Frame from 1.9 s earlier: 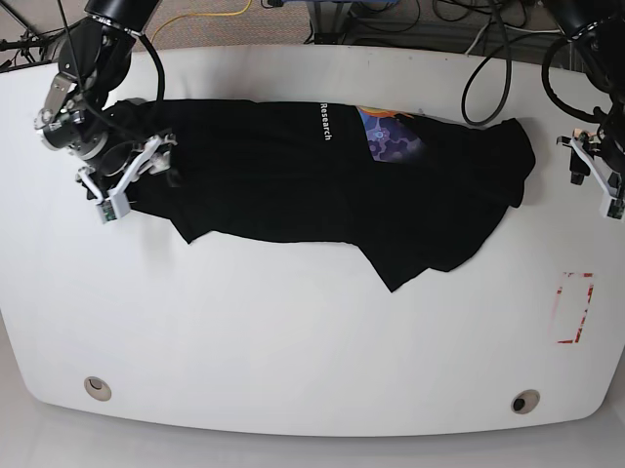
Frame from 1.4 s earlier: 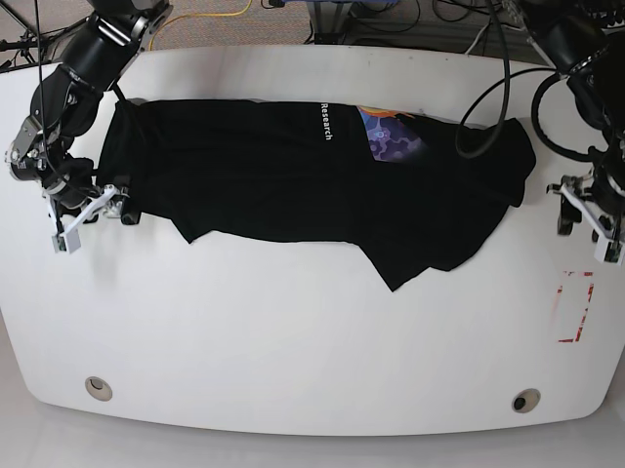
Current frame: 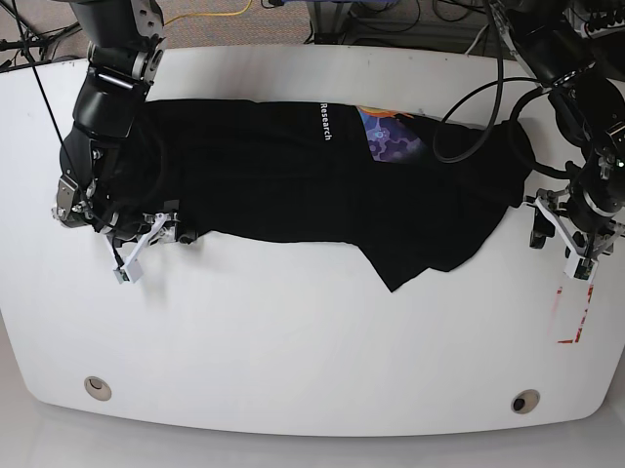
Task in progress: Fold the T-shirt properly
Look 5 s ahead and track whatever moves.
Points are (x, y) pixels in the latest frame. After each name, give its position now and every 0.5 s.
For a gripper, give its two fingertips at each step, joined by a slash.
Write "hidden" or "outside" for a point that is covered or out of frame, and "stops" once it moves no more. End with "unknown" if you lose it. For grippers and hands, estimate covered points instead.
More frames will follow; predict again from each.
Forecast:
robot's right gripper: (192, 242)/(158, 243) (204, 245)/(172, 244) (221, 245)/(191, 245) (225, 240)/(202, 241) (218, 237)/(209, 237) (224, 233)/(222, 233) (224, 237)/(222, 237) (218, 236)/(216, 237) (225, 224)/(223, 225) (228, 215)/(227, 216) (243, 201)/(219, 211)

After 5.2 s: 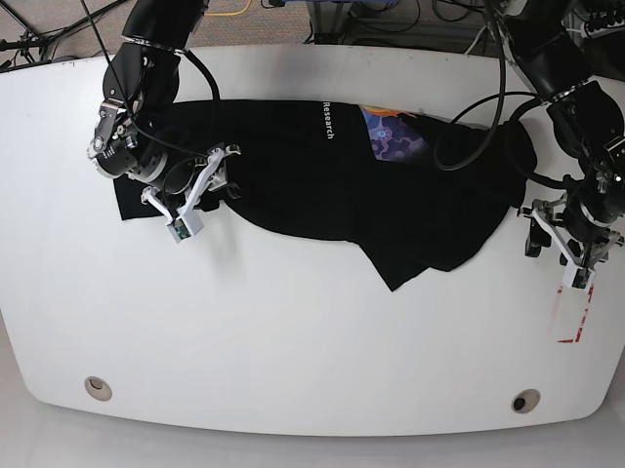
robot's left gripper: (560, 269)/(530, 262) (555, 275)/(526, 266) (546, 310)/(519, 302) (522, 298)/(496, 291) (509, 239)/(483, 231) (516, 242)/(490, 234) (527, 269)/(499, 259) (526, 266)/(499, 256) (522, 255)/(495, 245) stops
robot's right gripper: (242, 198)/(218, 208) (250, 192)/(221, 206) (252, 188)/(227, 201) (257, 181)/(234, 190) (253, 172)/(231, 179) (252, 186)/(229, 194) (253, 187)/(229, 195) (234, 229)/(209, 237) (212, 246)/(188, 252) (218, 243)/(195, 248) (206, 245)/(199, 246)

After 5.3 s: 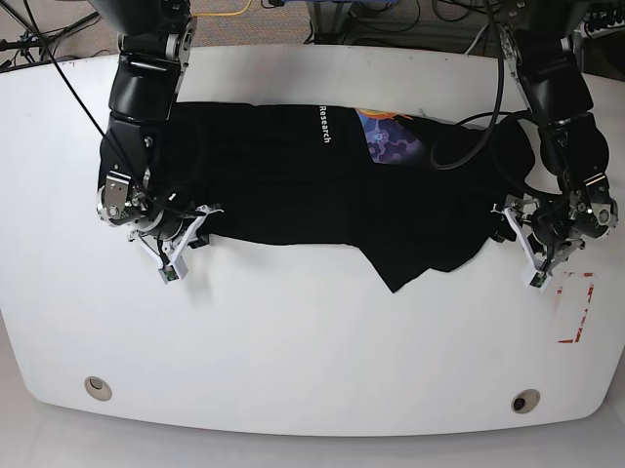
black T-shirt: (325, 181) (319, 189) (313, 195) stops
robot's right gripper: (204, 246)/(202, 246) (195, 260)/(193, 260) (188, 266)/(185, 267) (204, 254)/(191, 257) (206, 273)/(178, 278) (206, 274)/(187, 276) (195, 275)/(191, 276) (190, 280)/(189, 281) (187, 284)/(185, 285) (197, 286)/(175, 289) (201, 278)/(183, 278)

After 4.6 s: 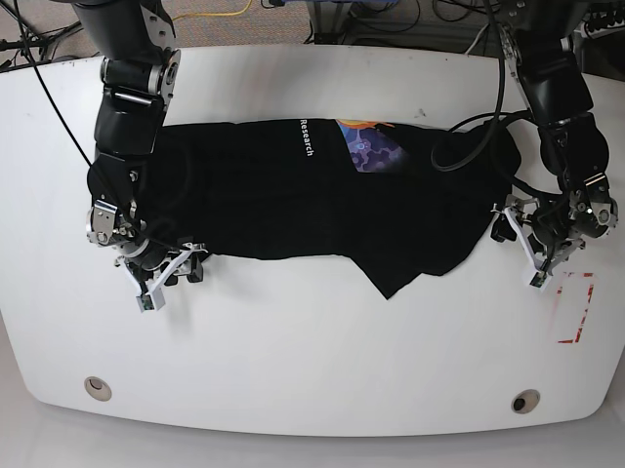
black T-shirt: (312, 196) (312, 196) (312, 196) (311, 197) (311, 197) (310, 196) (307, 192) (298, 185) (288, 177) stops
robot's left gripper: (523, 256)/(496, 246) (523, 256)/(496, 246) (523, 256)/(496, 246) (523, 256)/(496, 246) (523, 256)/(496, 246) (523, 256)/(496, 246) (521, 249)/(494, 239) (521, 242)/(495, 232) (529, 249)/(502, 236) (539, 229)/(511, 217) (529, 172)/(503, 161)
robot's right gripper: (198, 284)/(176, 286) (199, 277)/(186, 278) (192, 277)/(191, 277) (180, 291)/(179, 291) (171, 263)/(170, 263) (153, 206)/(152, 206) (137, 146)/(136, 146) (128, 105)/(127, 105) (139, 95)/(138, 95) (147, 109)/(146, 109) (159, 116)/(158, 116)

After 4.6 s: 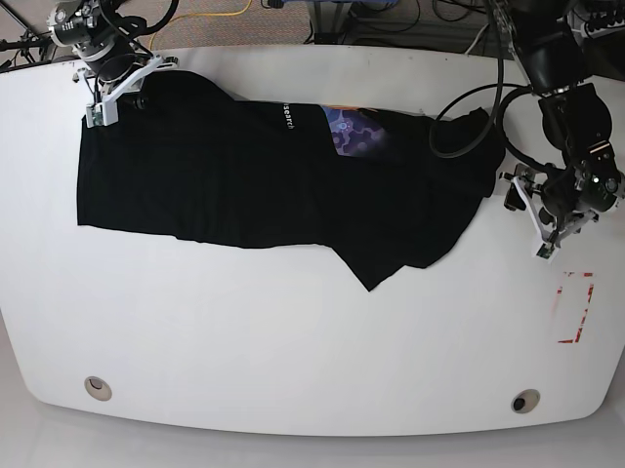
black T-shirt: (286, 175) (286, 175) (286, 175) (286, 175) (286, 174) (288, 172) (296, 177) (311, 189) (335, 213) (329, 258) (340, 314)
robot's left gripper: (538, 219)/(510, 208) (526, 168)/(499, 156) (515, 180)/(489, 166) (496, 163)/(470, 149) (486, 152)/(461, 136) (477, 139)/(475, 138) (496, 160)/(494, 159) (516, 218)/(514, 217) (554, 284)/(552, 283) (578, 353)/(576, 352) (597, 404)/(594, 403)
robot's right gripper: (147, 111)/(146, 111) (157, 116)/(156, 116) (158, 118)/(157, 118) (158, 119)/(157, 119) (158, 119)/(157, 119) (158, 119)/(157, 119) (157, 131)/(156, 131) (152, 181)/(151, 181) (144, 246)/(143, 246) (132, 316)/(131, 316) (106, 389)/(105, 389)

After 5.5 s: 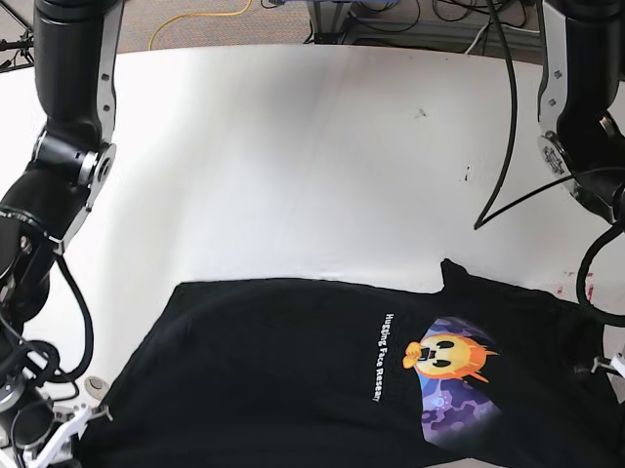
black T-shirt: (356, 380) (371, 414) (355, 357) (339, 300) (335, 253) (342, 218) (350, 197) stops
robot's left gripper: (623, 459)/(621, 458) outside (561, 441)/(559, 440) (551, 324)/(549, 323) (542, 212)/(540, 211) (543, 146)/(541, 145) (556, 129)/(549, 124) (576, 123)/(539, 94) (599, 145)/(559, 124) outside/(589, 184) outside/(619, 194)
robot's right gripper: outside outside (82, 437)/(81, 438) (114, 299)/(113, 300) (134, 191)/(133, 191) (151, 130)/(150, 130) (152, 123)/(151, 123) (175, 110)/(143, 115) (181, 136)/(145, 143) (164, 193)/(129, 198) (171, 254)/(140, 257)

